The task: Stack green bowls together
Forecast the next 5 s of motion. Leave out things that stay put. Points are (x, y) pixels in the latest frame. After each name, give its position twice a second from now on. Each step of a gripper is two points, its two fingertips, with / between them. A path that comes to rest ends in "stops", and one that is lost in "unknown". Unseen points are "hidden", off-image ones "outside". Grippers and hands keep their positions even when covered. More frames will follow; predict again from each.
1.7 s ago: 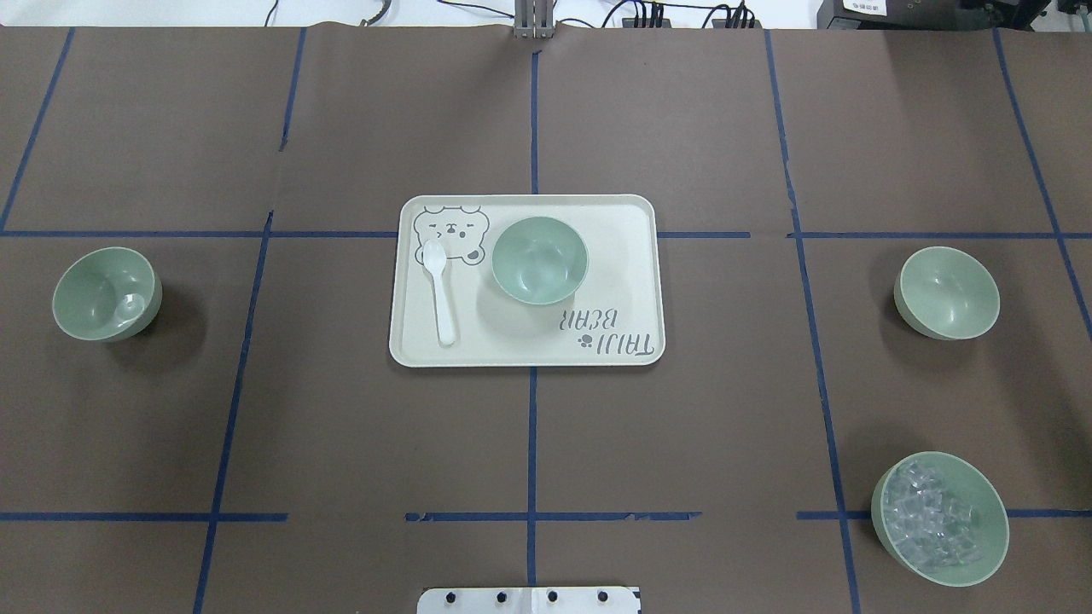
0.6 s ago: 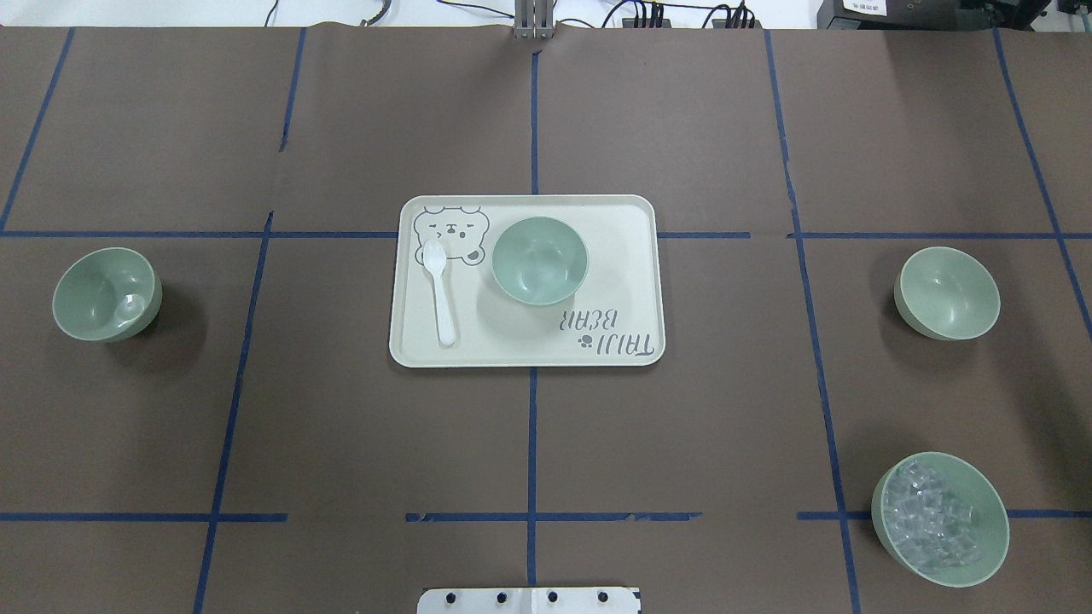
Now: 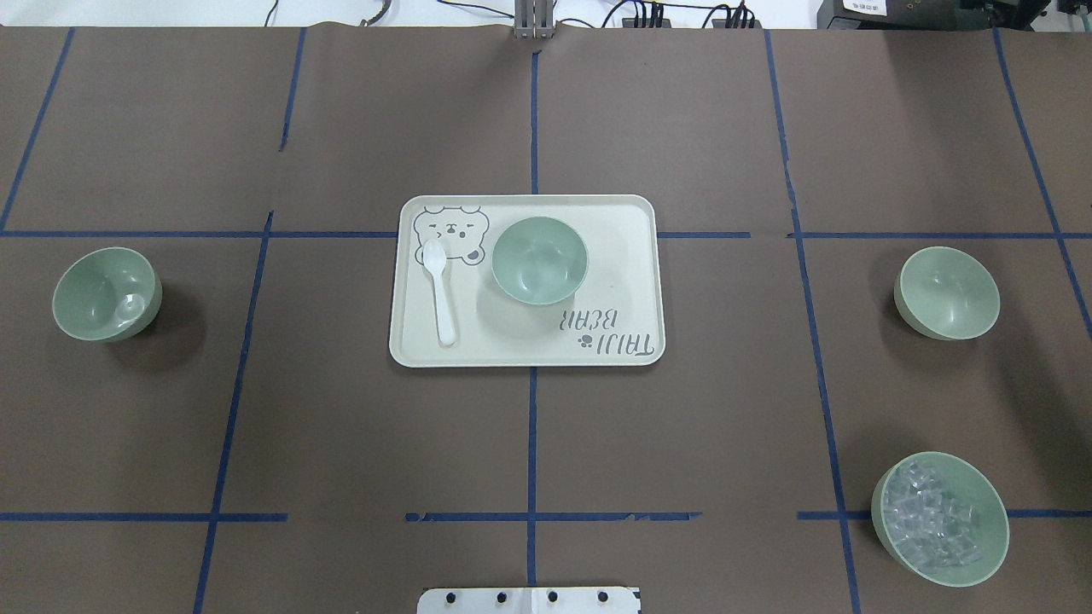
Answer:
small green bowl: (107, 293) (107, 293) (107, 293) (107, 293) (116, 297) (178, 254) (337, 219) (462, 222) (534, 222) (545, 240) (541, 256)
robot's left gripper: outside outside/(46, 215) outside/(47, 274) (43, 305)/(83, 304) (74, 305)/(86, 304) (122, 276)/(125, 276) (296, 222)/(299, 222) (449, 245)/(452, 244) (487, 241)/(490, 240) (498, 255)/(501, 254) (485, 262)/(501, 256)
robot's right gripper: outside (1060, 203)/outside (1056, 202)/outside stops

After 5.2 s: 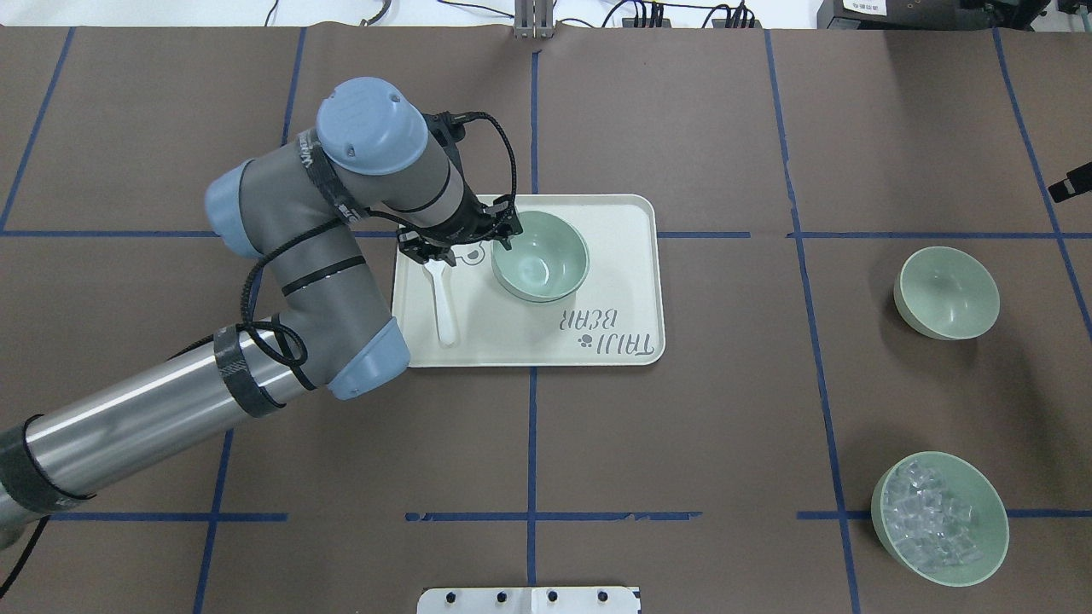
small green bowl: (947, 293) (947, 293) (947, 293) (947, 293) (947, 293) (947, 293) (942, 296) (845, 290) (704, 281) (587, 271) (568, 262)
robot's left gripper: (460, 254)/(500, 242) (302, 178)/(367, 177) (36, 117)/(99, 141) outside outside outside outside outside outside outside outside
robot's right gripper: (1053, 194)/outside (1003, 198)/(1065, 189) (995, 270)/(1060, 260) (991, 282)/(1050, 271) (975, 273)/(1021, 265) (976, 283)/(999, 279) (976, 289)/(988, 287) (948, 275)/(951, 275) (772, 247)/(775, 248) (635, 280)/(638, 280) (603, 270)/(606, 270)

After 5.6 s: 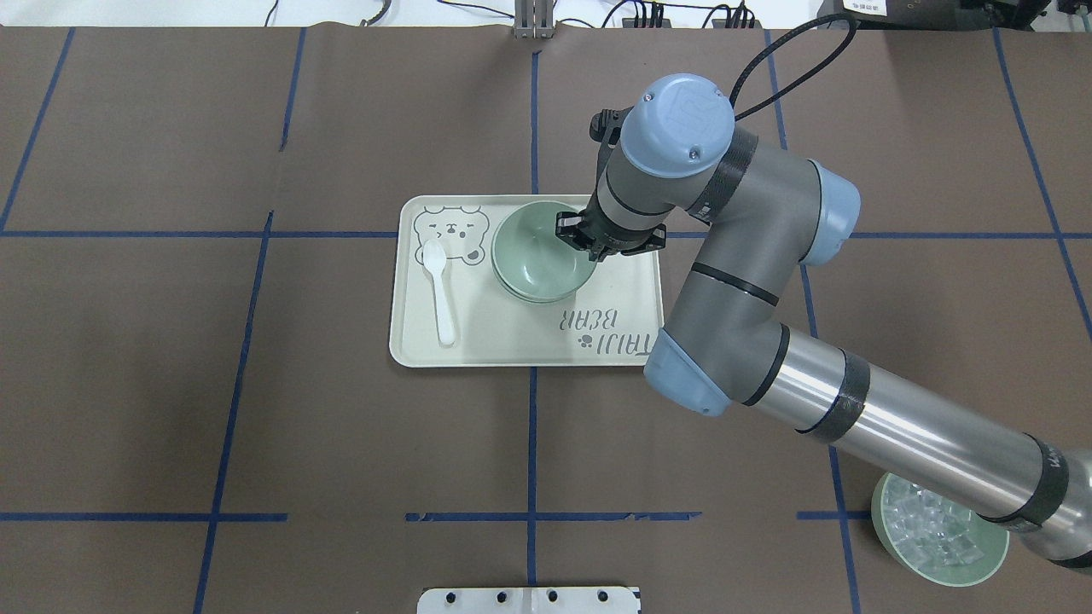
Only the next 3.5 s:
robot's right gripper: (593, 256)/(596, 257) (582, 246)/(585, 247) (576, 244)/(610, 249) (684, 179)/(755, 172) (972, 94)/(1043, 75) outside outside outside

